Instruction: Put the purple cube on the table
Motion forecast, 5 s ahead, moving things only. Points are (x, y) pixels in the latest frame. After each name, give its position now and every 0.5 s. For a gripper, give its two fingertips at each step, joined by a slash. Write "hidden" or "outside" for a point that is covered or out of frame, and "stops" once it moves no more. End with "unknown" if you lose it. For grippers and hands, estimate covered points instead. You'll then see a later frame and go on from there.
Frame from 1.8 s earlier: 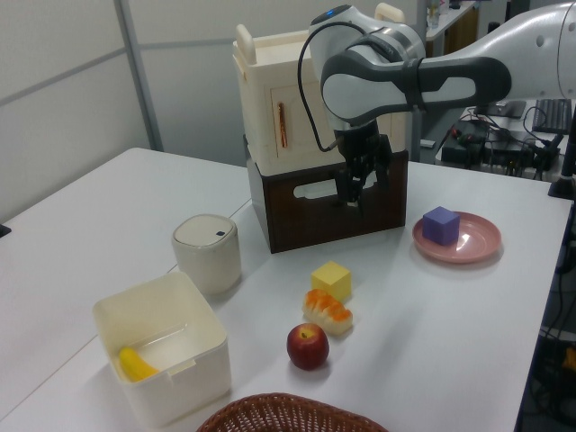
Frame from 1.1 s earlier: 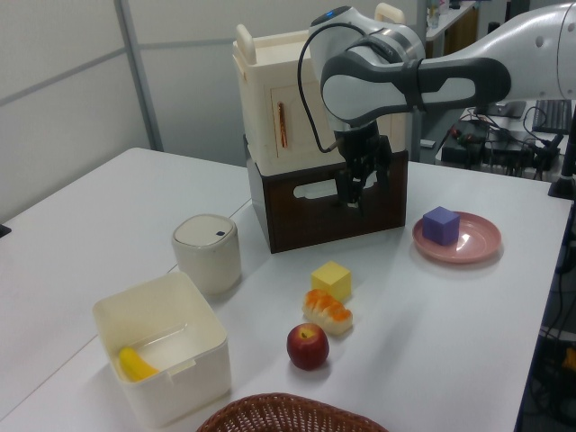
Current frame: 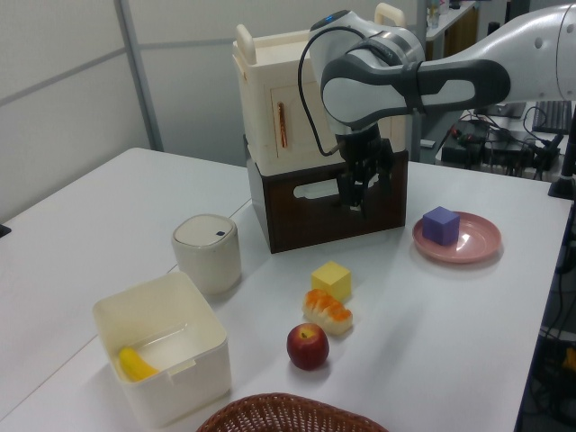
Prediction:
purple cube: (441, 226) (441, 226) (441, 226) (441, 226) (441, 226) (441, 226) (441, 226) (441, 226) (441, 226) (441, 225) (435, 212)
gripper: (387, 193)/(363, 218) (387, 193)/(363, 218) (387, 191)/(364, 216) (399, 177)/(375, 200) (399, 180)/(376, 202) (402, 180)/(379, 201) (450, 166)/(424, 184) (466, 181)/(443, 198) (456, 206)/(434, 222) (453, 214)/(432, 229) (444, 208)/(431, 218)

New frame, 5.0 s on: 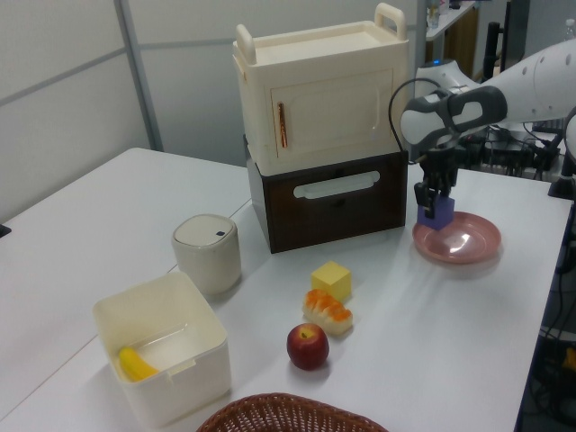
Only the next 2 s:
purple cube: (436, 212) (399, 216) (313, 250) stops
gripper: (444, 208)/(432, 218) (411, 207)/(398, 219) (357, 213)/(334, 233) (351, 197)/(330, 220) (376, 161)/(353, 184)

